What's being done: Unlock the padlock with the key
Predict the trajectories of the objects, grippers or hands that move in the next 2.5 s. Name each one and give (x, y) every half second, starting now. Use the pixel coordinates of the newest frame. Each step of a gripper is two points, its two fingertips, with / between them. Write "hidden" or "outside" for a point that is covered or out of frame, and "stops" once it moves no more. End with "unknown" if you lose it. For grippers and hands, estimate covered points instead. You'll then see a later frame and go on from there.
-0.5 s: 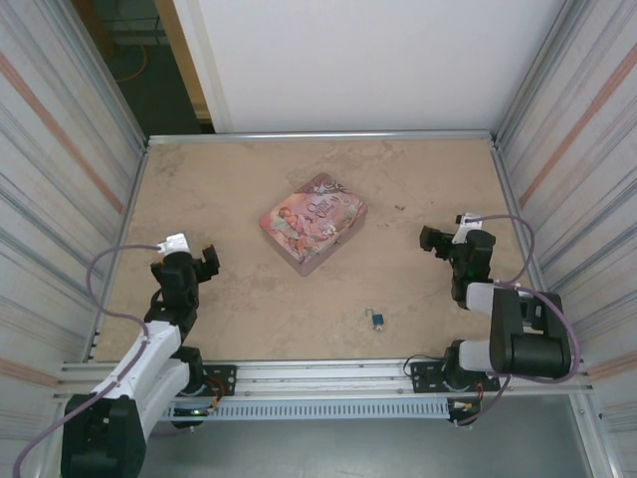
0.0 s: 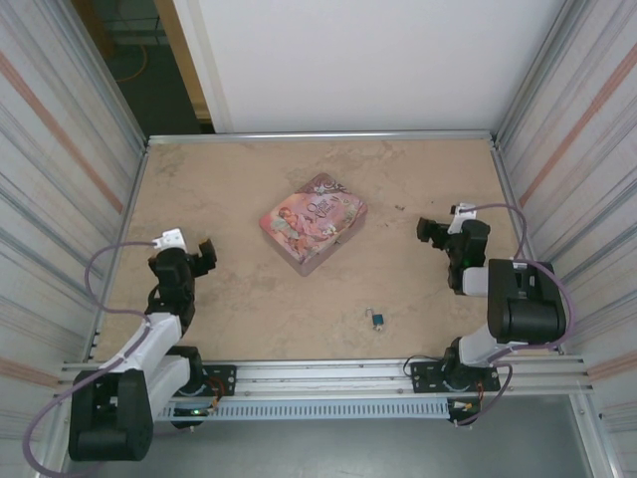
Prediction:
robot's left gripper: (167, 252)/(202, 242) (173, 240)/(208, 234) (182, 229)/(217, 227) (191, 221)/(224, 221) stops

